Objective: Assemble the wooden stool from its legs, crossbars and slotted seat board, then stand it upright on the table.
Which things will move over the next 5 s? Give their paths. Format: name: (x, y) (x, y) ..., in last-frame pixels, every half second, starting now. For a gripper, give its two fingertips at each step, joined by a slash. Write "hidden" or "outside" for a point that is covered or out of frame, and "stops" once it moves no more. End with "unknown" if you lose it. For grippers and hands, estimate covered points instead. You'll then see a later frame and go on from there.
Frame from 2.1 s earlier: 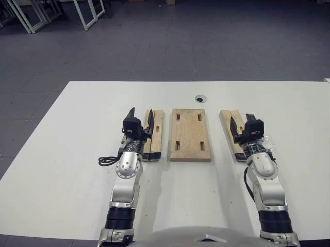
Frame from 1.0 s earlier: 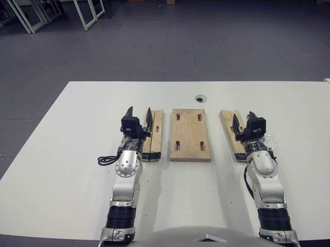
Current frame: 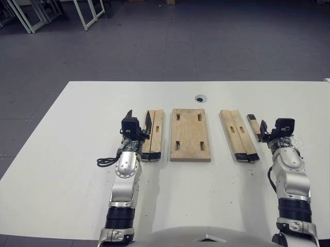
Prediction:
short wooden crossbar: (255, 128) (255, 109) (249, 97) (220, 108) (190, 119) (167, 118) (144, 116) (143, 121) (141, 120) (141, 118) (141, 117)
left gripper: (131, 110)/(148, 111) (144, 112)/(158, 111) (156, 113)/(167, 110) (160, 110)/(170, 108) (164, 106)/(173, 105) (151, 102)/(158, 102) (132, 100)/(138, 100) (135, 106)/(140, 108) (136, 103)/(141, 105) (134, 90)/(139, 90) (125, 88)/(132, 88)
right gripper: (262, 120)/(278, 120) (259, 113)/(270, 112) (252, 110)/(259, 108) (226, 121)/(231, 115) (201, 132)/(204, 123) (200, 136)/(205, 126) (206, 140)/(214, 128) (207, 141)/(215, 130) (207, 140)/(215, 129) (205, 140)/(213, 130) (204, 142)/(211, 131)

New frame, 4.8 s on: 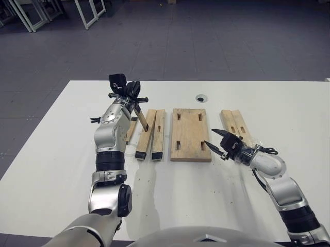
slotted wooden seat board: (190, 134) (190, 134) (190, 134) (190, 134) (190, 134) (190, 134) (190, 134) (189, 134) (169, 148) (171, 148) (173, 148)
short wooden crossbar: (141, 117) (141, 117) (141, 117) (154, 102) (167, 88) (180, 73) (237, 32) (238, 43) (207, 89) (200, 94) (193, 100)
wooden stool leg: (146, 134) (146, 134) (146, 134) (167, 121) (188, 107) (209, 94) (250, 61) (252, 69) (230, 98) (223, 102) (215, 105)
wooden stool leg: (158, 135) (158, 135) (158, 135) (159, 135) (160, 134) (160, 134) (160, 134) (160, 134) (152, 134) stops
left gripper: (133, 81)/(139, 81) (113, 98)/(122, 98) (135, 149)/(147, 151) (146, 142)/(158, 144) (158, 134)/(169, 137) (169, 127)/(179, 130) (171, 139)/(180, 145) (170, 141)/(178, 144) (148, 148)/(153, 155) (150, 147)/(155, 153) (152, 146)/(157, 152)
right gripper: (204, 140)/(211, 130) (204, 145)/(211, 134) (205, 147)/(213, 136) (199, 132)/(207, 124) (193, 118)/(201, 112) (187, 104)/(195, 100) (231, 61)/(239, 60) (231, 70)/(239, 70) (210, 111)/(217, 105) (205, 114)/(212, 108) (201, 118)/(206, 110)

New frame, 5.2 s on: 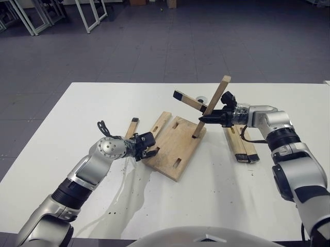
slotted wooden seat board: (174, 148) (174, 147) (175, 147) (182, 140) (189, 132) (187, 135) stops
short wooden crossbar: (191, 102) (190, 100) (192, 101) (193, 95) (195, 88) (194, 90) (194, 89) (194, 89) hidden hidden (195, 86)
wooden stool leg: (211, 107) (211, 105) (213, 106) (214, 98) (216, 89) (216, 91) (216, 90) (216, 90) (216, 90) (216, 89) (217, 87)
wooden stool leg: (244, 135) (244, 135) (244, 135) (244, 135) (244, 135) (244, 131) (256, 97) (233, 56) (200, 63) (172, 67) (137, 65)
left gripper: (153, 145)/(158, 151) (153, 144)/(158, 150) (154, 144)/(159, 150) (161, 140)/(167, 144) (170, 136)/(177, 137) (167, 134)/(175, 135) (173, 116)/(183, 117) (186, 84)/(197, 86) (213, 64)/(216, 73) (205, 63)/(205, 73) (161, 63)/(165, 70)
right gripper: (199, 119)/(204, 111) (241, 84)/(252, 79) (199, 58)/(211, 52) (236, 68)/(247, 64) (244, 146)/(258, 144) (243, 147)/(256, 145) (253, 118)/(266, 120) (237, 104)/(252, 105) (216, 122)/(232, 121) (208, 131)/(220, 127) (200, 138)/(206, 132)

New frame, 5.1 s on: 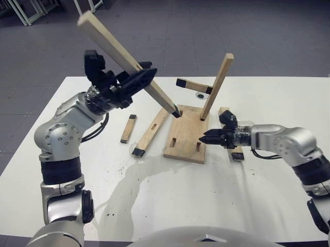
slotted wooden seat board: (187, 134) (194, 142) (208, 158) (208, 158) (208, 158) (207, 158) (208, 158) (210, 160) (209, 158) (205, 150) (203, 146)
short wooden crossbar: (195, 86) (195, 95) (196, 110) (197, 110) (197, 111) (198, 113) (198, 113) (199, 113) (199, 112) (195, 105) (194, 102)
wooden stool leg: (217, 87) (217, 93) (219, 102) (219, 103) (219, 104) (220, 105) (220, 104) (223, 105) (221, 104) (215, 96) (213, 93)
wooden stool leg: (130, 65) (147, 92) (166, 113) (169, 113) (172, 113) (175, 113) (177, 112) (179, 113) (178, 112) (174, 106) (173, 103)
left gripper: (152, 63)/(157, 69) (160, 90)/(168, 97) (177, 110)/(184, 117) (179, 110)/(185, 116) (182, 112)/(187, 118) (186, 114)/(189, 121) (187, 114)/(190, 121) (188, 116)/(191, 123) (172, 119)/(176, 125) (140, 120)/(149, 124) (124, 130)/(135, 132)
right gripper: (199, 139)/(204, 133) (207, 153)/(204, 146) (230, 163)/(222, 154) (220, 156)/(213, 147) (206, 138)/(202, 130) (192, 120)/(190, 114) (186, 104)/(184, 98) (188, 100)/(186, 95) (203, 102)/(202, 98) (221, 86)/(223, 83) (227, 82)/(230, 80)

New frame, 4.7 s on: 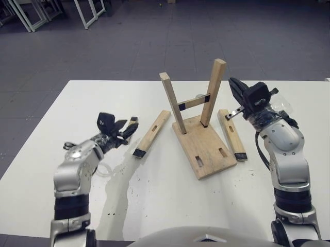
short wooden crossbar: (129, 131) (125, 128) (127, 127) (149, 111) (171, 95) (196, 90) (225, 104) (240, 116) (243, 115) (245, 113) (242, 112)
wooden stool leg: (232, 135) (232, 135) (232, 135) (232, 135) (232, 135) (232, 135) (232, 135) (233, 135) (236, 134) (238, 132) (238, 132)
left gripper: (127, 120)/(138, 123) (123, 137)/(133, 138) (122, 135)/(127, 135) (138, 122)/(146, 123) (155, 109)/(164, 112) (164, 108)/(174, 111) (163, 124)/(170, 127) (162, 134)/(168, 137) (162, 135)/(168, 137) (162, 135)/(168, 138) (164, 137)/(170, 139)
right gripper: (229, 80)/(232, 78) (226, 83)/(229, 81) (224, 84)/(227, 81) (211, 74)/(214, 70) (198, 64)/(201, 59) (201, 67)/(205, 62) (227, 90)/(234, 85) (241, 107)/(249, 102) (243, 106)/(250, 101) (243, 103)/(251, 99) (253, 37)/(265, 36)

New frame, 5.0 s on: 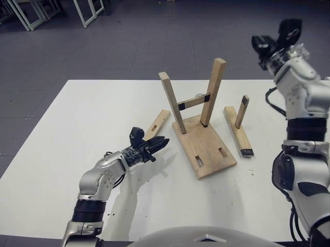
short wooden crossbar: (242, 112) (241, 113) (240, 114) (243, 113) (238, 82) (231, 43) (224, 31) (207, 48) (197, 71) (204, 108) (207, 122)
wooden stool leg: (213, 93) (213, 93) (213, 93) (213, 93) (213, 93) (213, 93) (213, 93) (213, 93) (212, 93) (211, 93) (206, 94)
wooden stool leg: (238, 132) (239, 132) (238, 133) (239, 132) (219, 105) (195, 73) (176, 57) (168, 77) (167, 101) (178, 126) (183, 133)
left gripper: (164, 137)/(170, 139) (164, 141)/(169, 143) (162, 143)/(167, 145) (161, 145)/(166, 147) (169, 124)/(175, 125) (180, 97)/(187, 97) (184, 76)/(191, 76) (180, 83)/(187, 83) (181, 99)/(187, 102) (187, 124)/(194, 130) (189, 132)/(196, 139)
right gripper: (253, 37)/(265, 36) (253, 44)/(265, 43) (245, 116)/(256, 116) (239, 142)/(250, 142) (230, 131)/(242, 130) (221, 116)/(233, 112) (211, 114)/(221, 107) (204, 124)/(210, 115) (206, 133)/(210, 122) (218, 140)/(224, 131) (223, 148)/(228, 139)

